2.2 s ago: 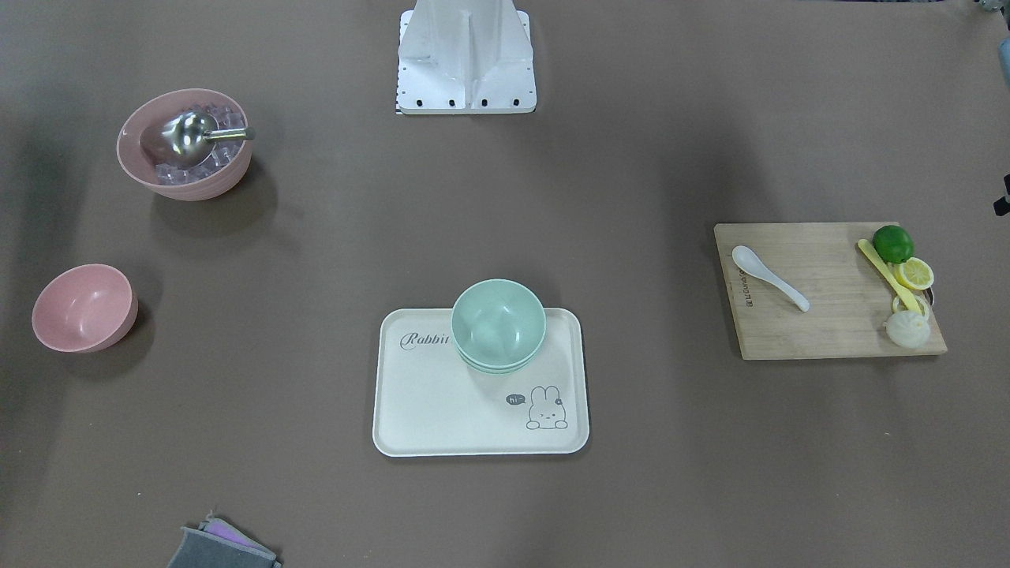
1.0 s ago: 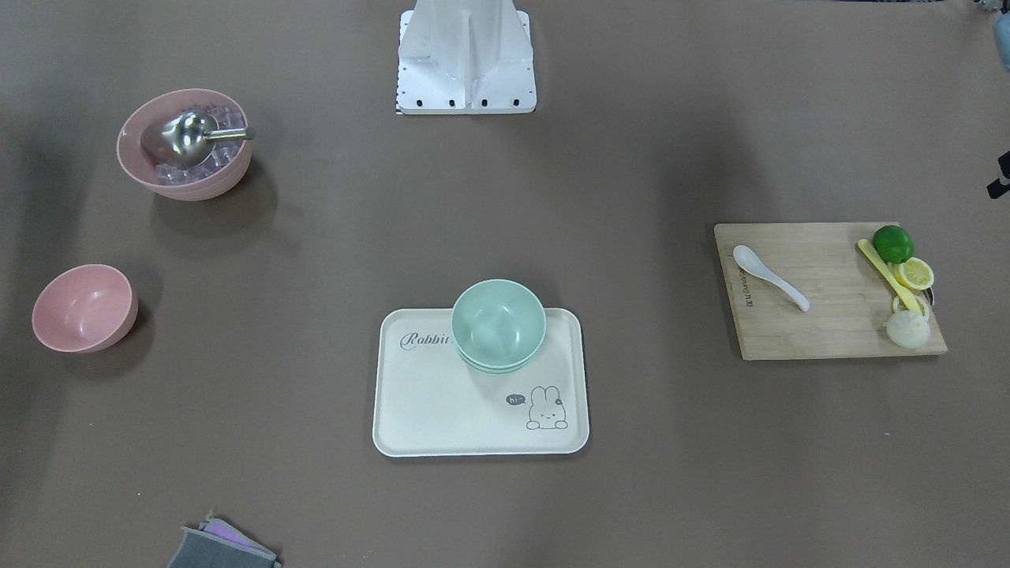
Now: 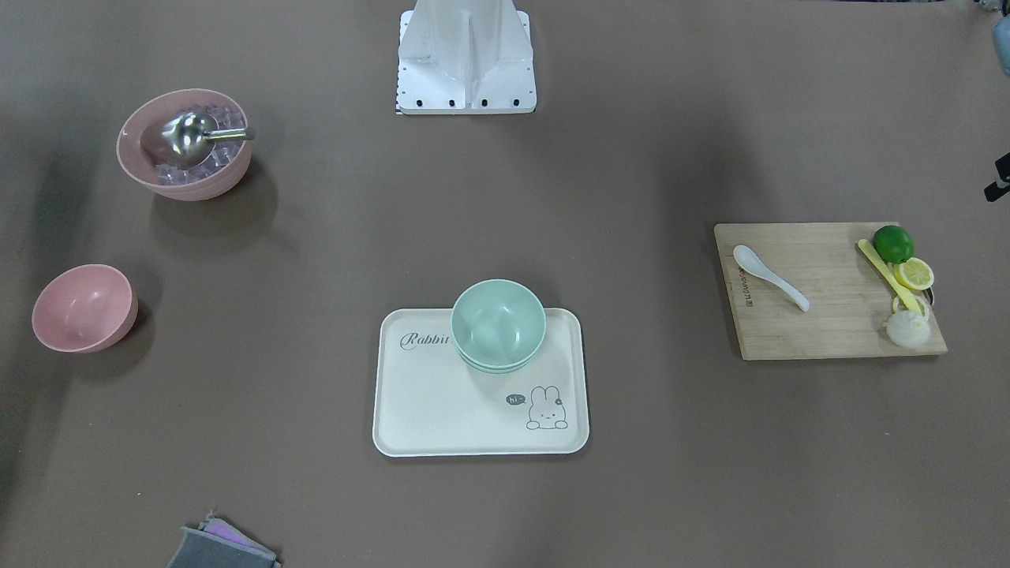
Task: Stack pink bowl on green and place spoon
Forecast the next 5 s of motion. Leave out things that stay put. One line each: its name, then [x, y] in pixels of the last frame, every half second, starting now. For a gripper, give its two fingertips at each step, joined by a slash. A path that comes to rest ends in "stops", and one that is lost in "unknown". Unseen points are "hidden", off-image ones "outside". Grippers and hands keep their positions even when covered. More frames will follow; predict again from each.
small pink bowl: [84, 308] [84, 308] [86, 308] [109, 318] [132, 327] [205, 329] [345, 318] [407, 311] [469, 303] [499, 303] [499, 308]
robot's left gripper: outside/[991, 197] outside/[990, 196] outside/[990, 195] outside/[990, 195] outside/[990, 196] [987, 215]/[935, 218] [870, 244]/[823, 259] [830, 258]/[785, 276] [821, 261]/[776, 279] [810, 268]/[768, 286] [797, 266]/[756, 283]
robot's right gripper: outside [25, 284]/outside [55, 308]/outside [58, 315]/[24, 318] [64, 325]/[61, 325] [167, 333]/[165, 332] [329, 307]/[326, 306] [429, 286]/[427, 286] [459, 286]/[456, 285] [458, 293]/[456, 293] [459, 299]/[457, 299]

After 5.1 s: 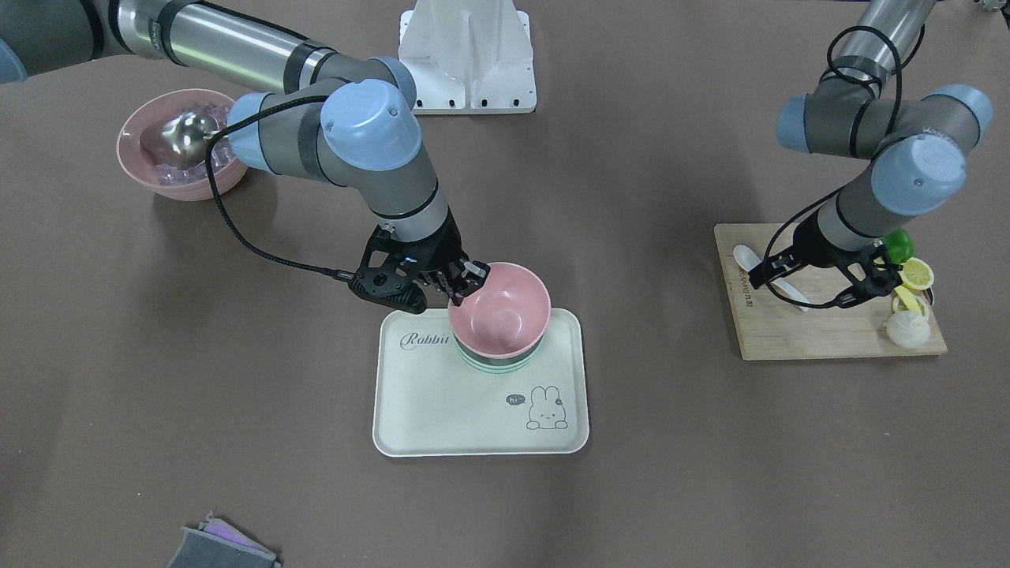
white spoon: [769, 276] [769, 276] [740, 275] [709, 273] [669, 274] [587, 292] [525, 308] [521, 324] [519, 334] stops
robot's left gripper: [796, 266]/[755, 283] [792, 271]/[756, 287] [776, 281]/[759, 289] [753, 278]/[750, 280] [664, 281]/[661, 282] [557, 304]/[553, 305] [541, 310]/[522, 314] [656, 303]/[603, 311] [863, 279]/[802, 270] outside/[957, 234] outside/[994, 224]
robot's right gripper: [459, 299]/[457, 299] [466, 301]/[450, 297] [481, 301]/[425, 288] [456, 307]/[398, 291] [333, 309]/[275, 298] [186, 304]/[126, 300] [109, 293]/[47, 296] [76, 296]/[12, 301] outside outside outside

